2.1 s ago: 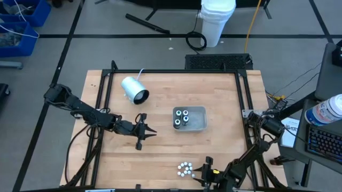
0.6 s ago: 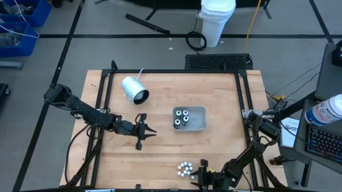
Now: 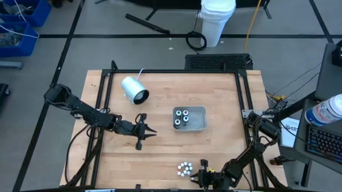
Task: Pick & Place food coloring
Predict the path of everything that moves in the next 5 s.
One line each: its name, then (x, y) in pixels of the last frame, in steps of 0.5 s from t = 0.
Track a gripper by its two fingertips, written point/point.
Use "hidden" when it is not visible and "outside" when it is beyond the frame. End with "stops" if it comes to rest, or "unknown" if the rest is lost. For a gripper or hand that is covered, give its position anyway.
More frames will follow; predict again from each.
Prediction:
small white-capped food coloring bottle: (192, 179) (194, 181) (194, 158) (194, 135) (193, 121) (193, 121) (193, 121) (193, 119) (193, 118) stops
robot's right gripper: (190, 180)/(190, 178) (192, 182)/(192, 180) (193, 144)/(193, 141) (192, 122)/(193, 120) (190, 121)/(191, 119) (190, 121)/(191, 119) (190, 121)/(191, 119) (191, 118)/(192, 117) (191, 119)/(192, 117) (191, 120)/(192, 117) (187, 121)/(188, 118)

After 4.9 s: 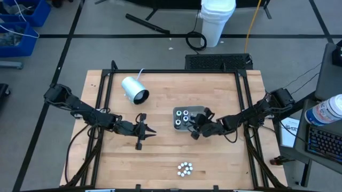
robot's left gripper: (157, 133)/(157, 135) (157, 133)/(157, 135) (157, 135)/(156, 137) (164, 156)/(164, 156) (181, 160)/(181, 167) (179, 166)/(179, 175) (178, 168)/(178, 177) (180, 164)/(180, 173) (177, 171)/(176, 179) (180, 174)/(179, 183) (183, 163)/(183, 172)
robot's right gripper: (188, 120)/(190, 118) (190, 127)/(191, 124) (199, 145)/(199, 145) (201, 141)/(201, 141) (214, 147)/(214, 147) (220, 142)/(220, 142) stops

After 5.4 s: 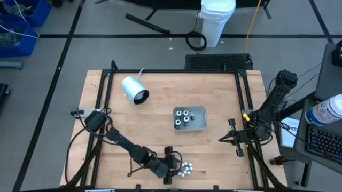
small white-capped food coloring bottle: (180, 167) (180, 167) (180, 167) (180, 167) (180, 167) (178, 165) (176, 162) (174, 159) hidden hidden hidden
robot's left gripper: (181, 163)/(181, 171) (180, 163)/(180, 171) (180, 163)/(180, 171) (181, 162)/(180, 170) (181, 162)/(180, 170) (181, 164)/(180, 168) (180, 167)/(179, 170) (178, 156)/(178, 159) (201, 133)/(201, 136) (204, 120)/(204, 122) (203, 118)/(203, 121)

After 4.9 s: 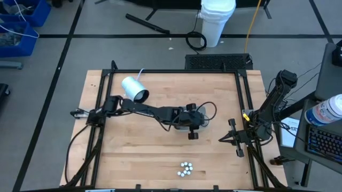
robot's left gripper: (202, 119)/(202, 122) (203, 118)/(204, 120) (202, 120)/(203, 122) (202, 120)/(202, 122) (202, 120)/(202, 123) (201, 120)/(203, 125) (188, 119)/(189, 125) (166, 155)/(166, 155) (167, 142)/(167, 143) stops
robot's right gripper: (219, 141)/(219, 141) (219, 141)/(219, 141) (219, 141)/(219, 141) (219, 141)/(219, 141) (219, 141)/(219, 141) (219, 141)/(219, 141) (219, 141)/(219, 141) (218, 142)/(218, 142) (216, 144)/(216, 144) (202, 161)/(202, 161) (192, 165)/(191, 164)

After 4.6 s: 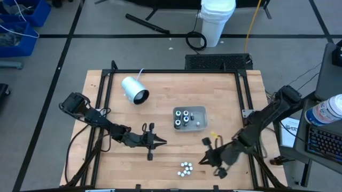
robot's right gripper: (199, 164)/(199, 164) (189, 167)/(188, 164) stops

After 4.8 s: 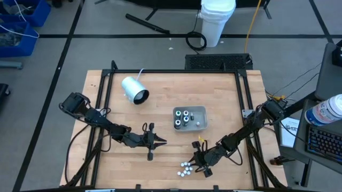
small white-capped food coloring bottle: (190, 164) (190, 162) (191, 155) (192, 131) (195, 117) (195, 116) (194, 116) (195, 116) (198, 118) stops
robot's right gripper: (189, 165)/(189, 163) (189, 165)/(188, 163) (191, 158)/(191, 156) (193, 125)/(193, 124) (195, 117)/(195, 115) (194, 116)/(194, 115) (193, 115)/(193, 114) (193, 116)/(194, 113) (195, 112)/(196, 108) (214, 107)/(214, 107) (210, 117)/(210, 117)

